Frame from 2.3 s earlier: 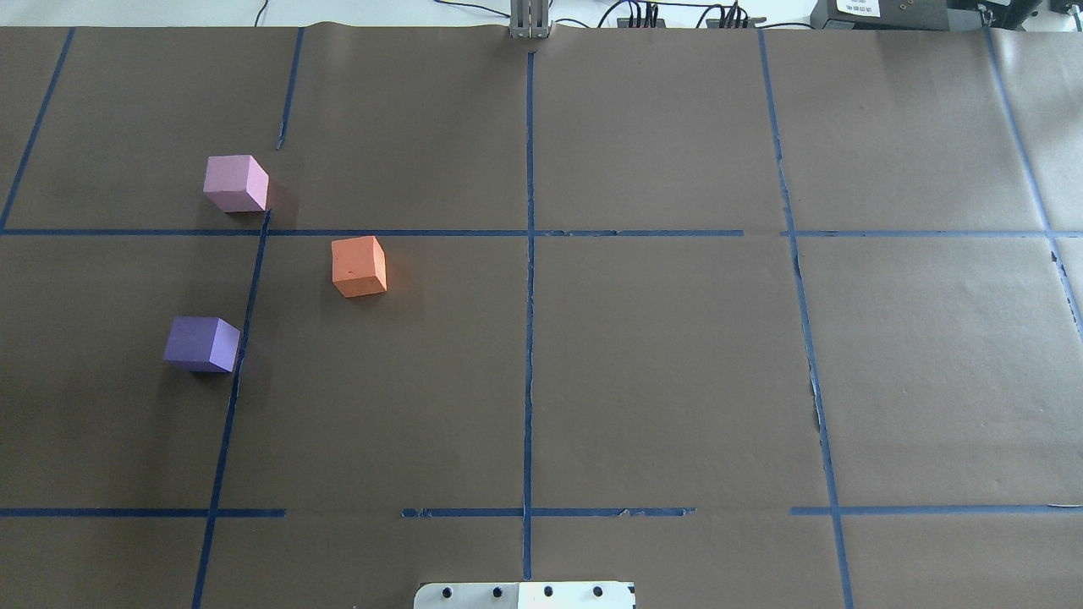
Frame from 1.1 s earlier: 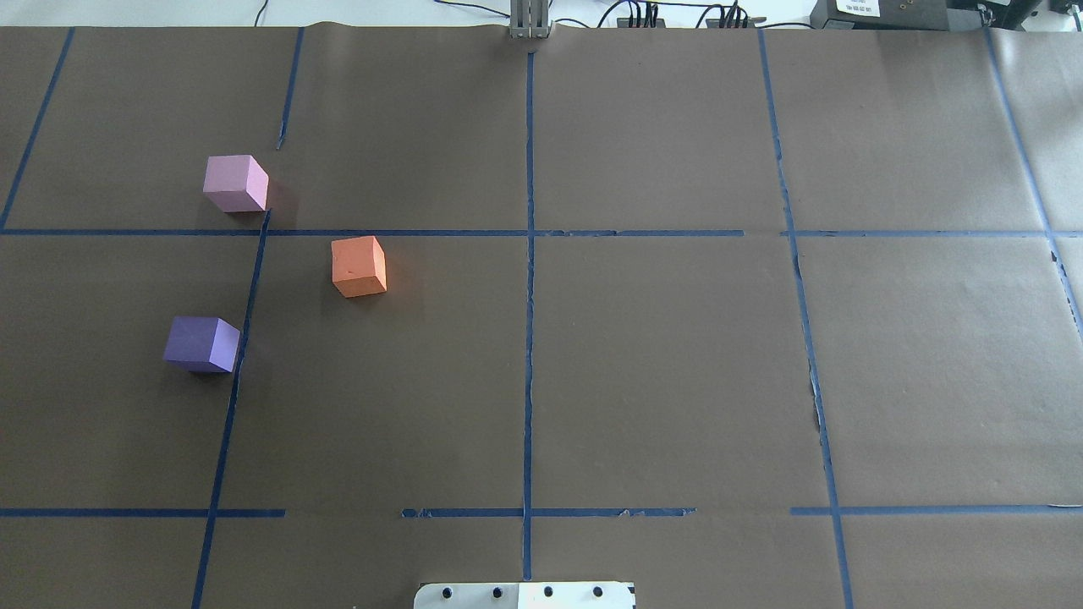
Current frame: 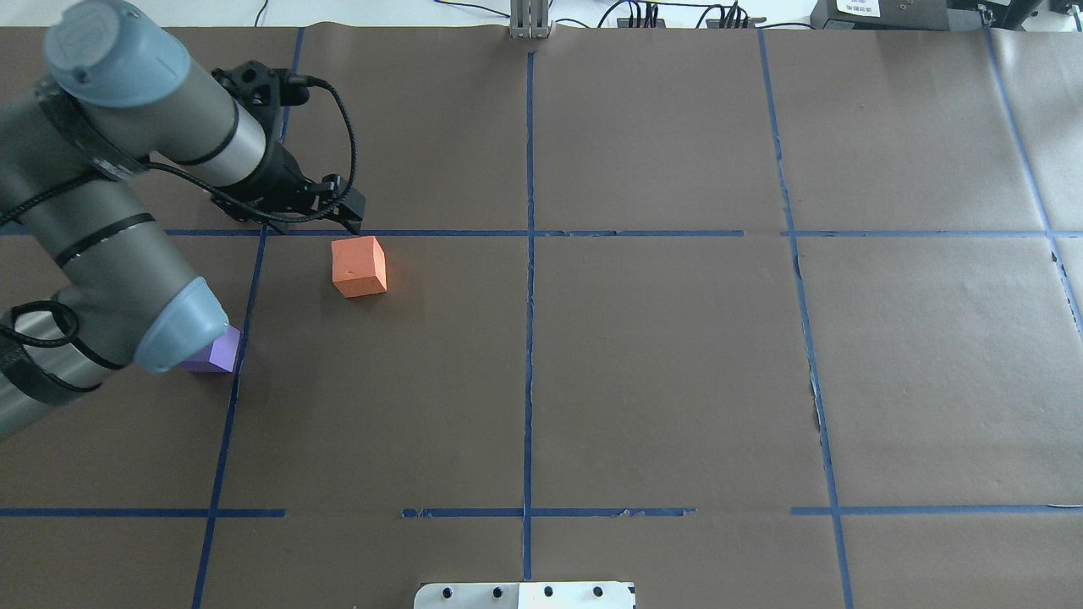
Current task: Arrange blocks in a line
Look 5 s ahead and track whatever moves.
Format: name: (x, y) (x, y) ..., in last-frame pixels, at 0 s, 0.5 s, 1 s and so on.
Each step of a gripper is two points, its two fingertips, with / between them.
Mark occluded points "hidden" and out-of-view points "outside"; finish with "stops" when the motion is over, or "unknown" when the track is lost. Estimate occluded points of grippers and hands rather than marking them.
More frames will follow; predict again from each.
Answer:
orange block: (359, 266) (359, 266) (359, 266) (359, 266) (359, 266) (359, 266) (358, 263) (320, 226) (217, 161) (200, 192) (183, 224)
robot's left gripper: (287, 227)/(353, 228) (318, 258)/(383, 259) (314, 259)/(378, 257) (319, 257)/(382, 253) (323, 256)/(384, 252) (326, 264)/(386, 260) (339, 264)/(381, 261) (303, 219)/(341, 218) (201, 150)/(240, 156) (159, 191)/(195, 196) (161, 218)/(197, 217)

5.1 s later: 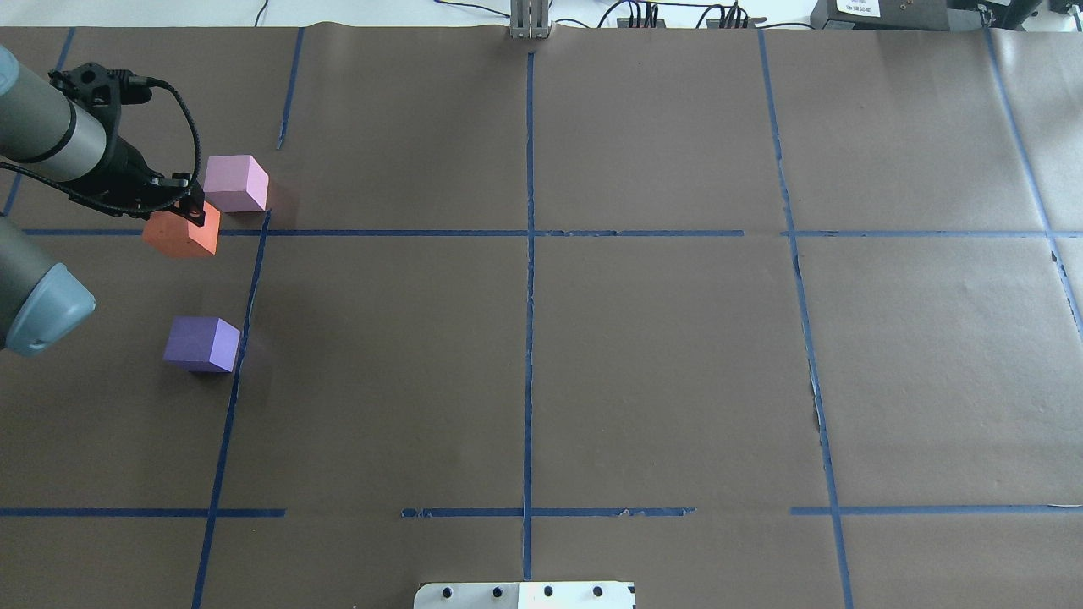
orange block: (181, 228) (211, 256) (216, 263) stops
robot's left gripper: (165, 222)/(200, 221) (199, 255)/(233, 254) (200, 261)/(233, 261) (194, 261)/(232, 261) (179, 259)/(241, 259) (165, 232)/(229, 235) outside/(41, 165) outside outside outside outside

